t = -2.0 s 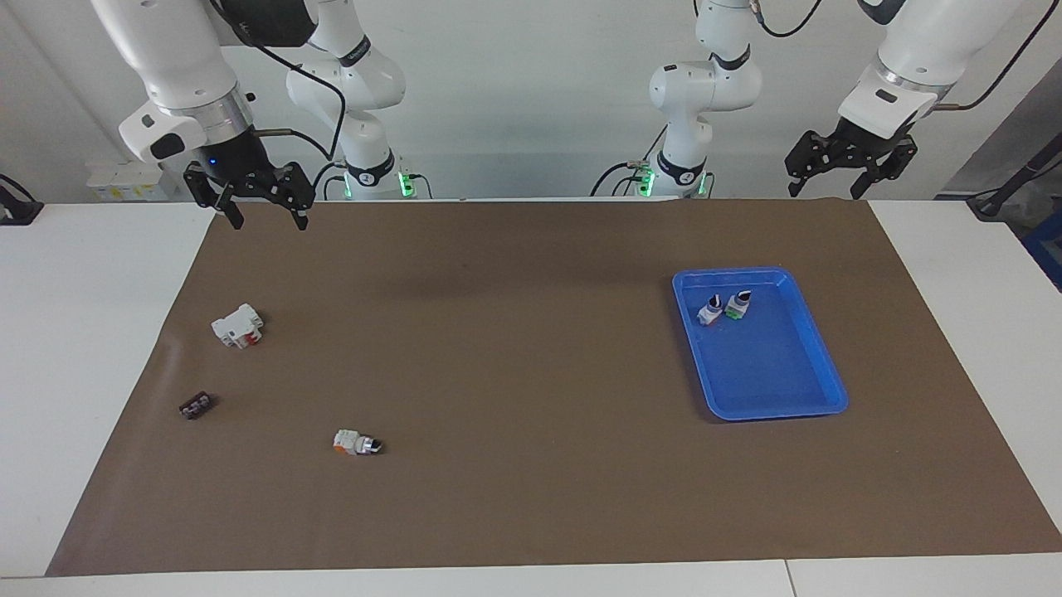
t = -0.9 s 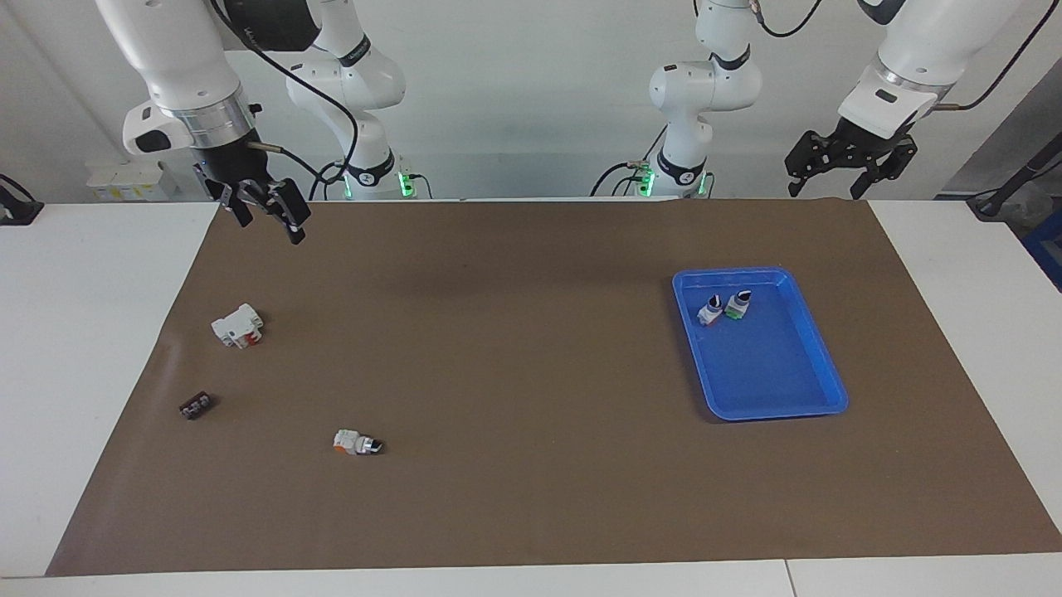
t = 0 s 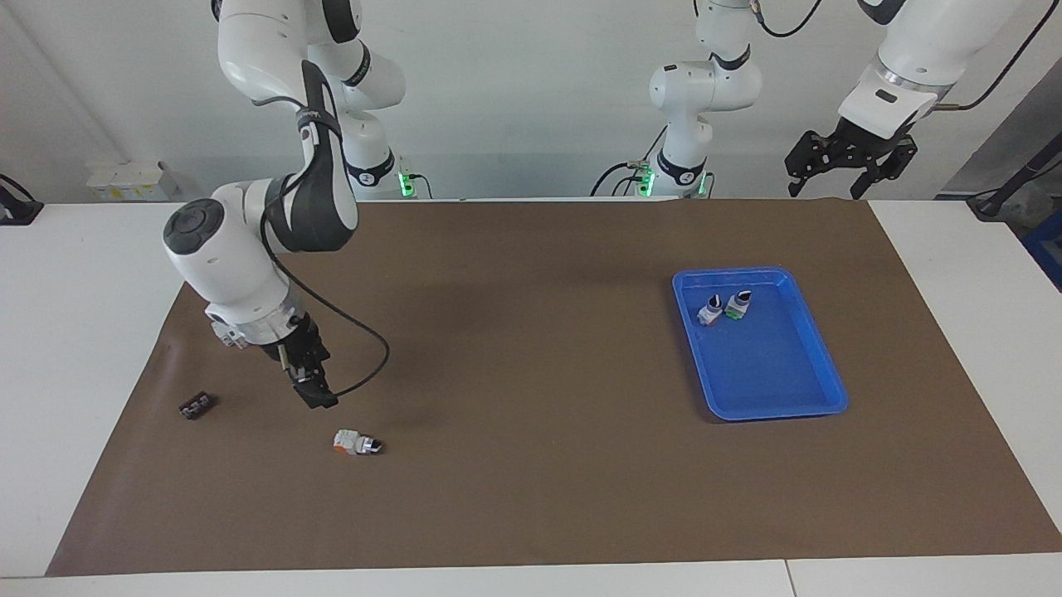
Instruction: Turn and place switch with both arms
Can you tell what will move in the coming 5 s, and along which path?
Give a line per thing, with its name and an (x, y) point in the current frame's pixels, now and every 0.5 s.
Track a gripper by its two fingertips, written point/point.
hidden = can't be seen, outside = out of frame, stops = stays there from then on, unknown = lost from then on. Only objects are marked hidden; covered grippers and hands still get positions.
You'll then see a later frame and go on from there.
white and orange rotary switch: (357, 443) (357, 443) (357, 443) (357, 443) (357, 443) (357, 443) (358, 440) (364, 434) (400, 412) (465, 333) (578, 255)
robot's right gripper: (324, 359)/(331, 401) (330, 382)/(330, 430) (337, 408)/(329, 457) (340, 412)/(332, 460) (345, 413)/(337, 461) (347, 412)/(340, 460) (349, 413)/(343, 457) (349, 430)/(347, 447) (385, 417)/(386, 433) (450, 333)/(453, 349) (580, 258)/(584, 276)

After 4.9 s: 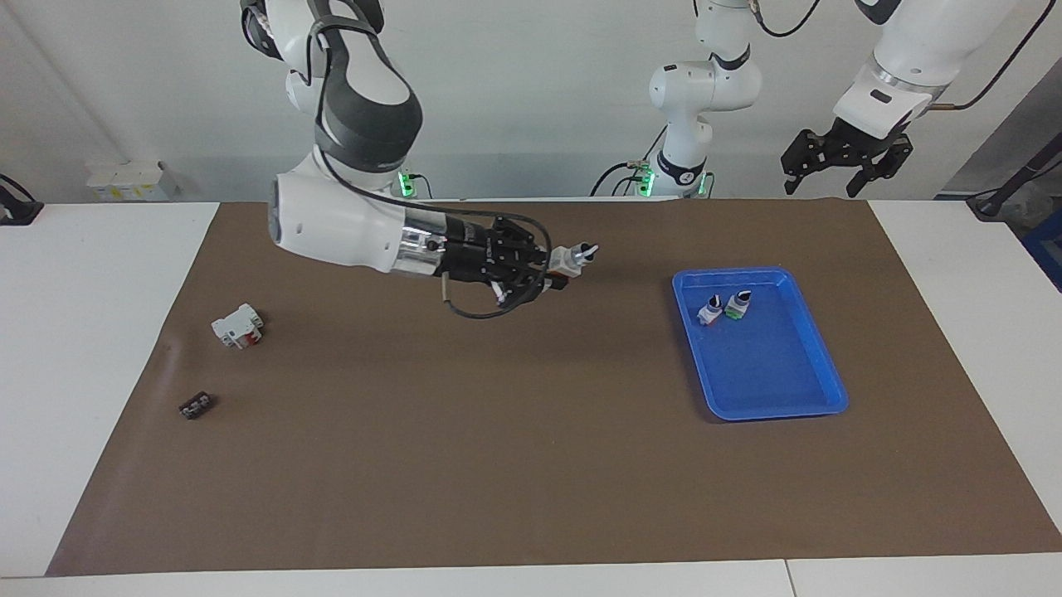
white and orange rotary switch: (571, 259) (618, 231) (651, 210) (646, 209) stops
robot's left gripper: (794, 188)/(852, 190) (770, 187)/(827, 194) (718, 169)/(765, 192) (679, 169)/(704, 187) (646, 178)/(672, 198) (661, 189)/(662, 190) (663, 192)/(670, 199) (673, 200)/(681, 207) (666, 196)/(682, 211) (663, 193)/(678, 208) (659, 194)/(672, 207)
robot's right gripper: (561, 265)/(564, 283) (627, 233)/(633, 249) (634, 217)/(641, 232) stops

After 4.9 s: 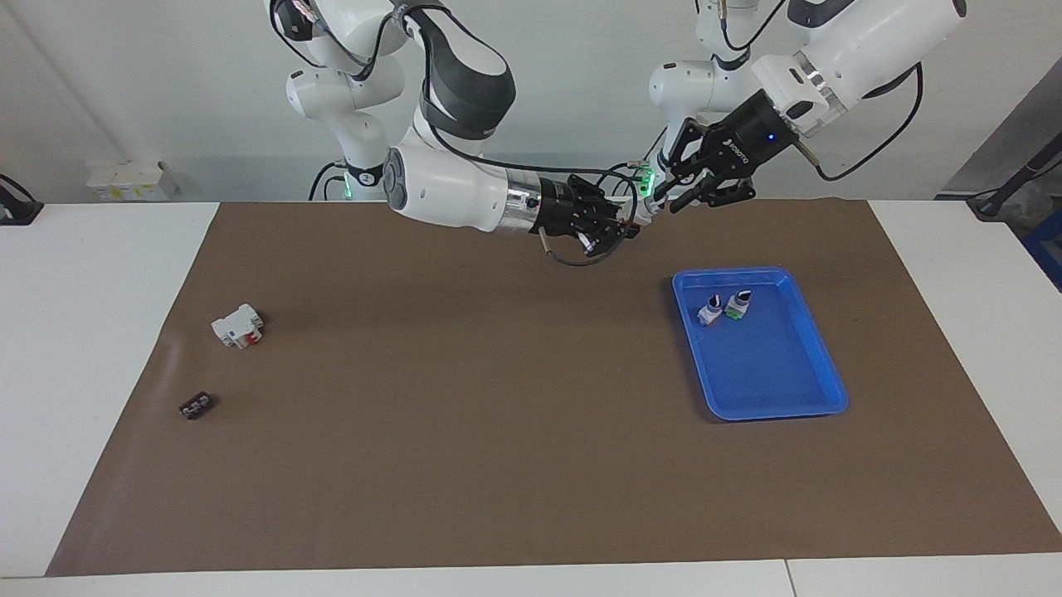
white and orange rotary switch: (642, 209) (642, 209) (640, 209) (637, 208) (633, 207) (631, 207) (629, 209) (628, 211) (630, 215) (632, 223) (666, 250)
robot's left gripper: (659, 193)/(674, 207) (662, 197)/(667, 201) (662, 197)/(666, 201) (655, 196)/(659, 198) (653, 194)/(656, 194) (652, 192)/(654, 190) (647, 193)/(645, 189) (648, 196)/(646, 192) (649, 198)/(647, 194) (651, 200)/(650, 196) (671, 223)/(669, 219)
robot's right gripper: (629, 216)/(636, 232) (629, 217)/(636, 232) (629, 217)/(635, 232) (624, 216)/(630, 232) (622, 215)/(628, 231) (622, 213)/(628, 229) (620, 218)/(626, 234) (621, 220)/(627, 236) (620, 219)/(627, 238) (598, 202)/(618, 242) (508, 202)/(536, 231)

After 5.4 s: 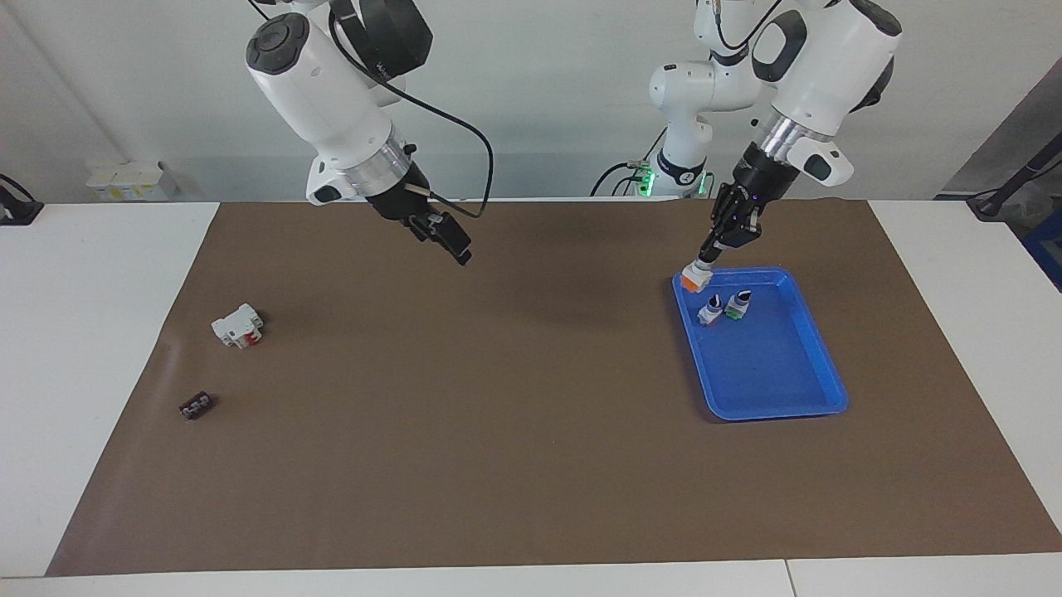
white and orange rotary switch: (699, 275) (737, 315) (745, 352) stops
robot's left gripper: (710, 256)/(708, 252) (747, 296)/(746, 292) (757, 341)/(756, 337) (761, 345)/(755, 329) (772, 346)/(772, 320) (749, 338)/(785, 326) (784, 300)/(836, 300) (811, 226)/(871, 233) (798, 190)/(859, 200) (803, 163)/(862, 171) (804, 166)/(864, 173)
robot's right gripper: (428, 238)/(465, 259) (328, 266)/(378, 280) (272, 269)/(330, 276) (258, 245)/(318, 250) (255, 235)/(315, 239) (253, 228)/(311, 229) (245, 223)/(303, 227) (244, 212)/(302, 215) stops

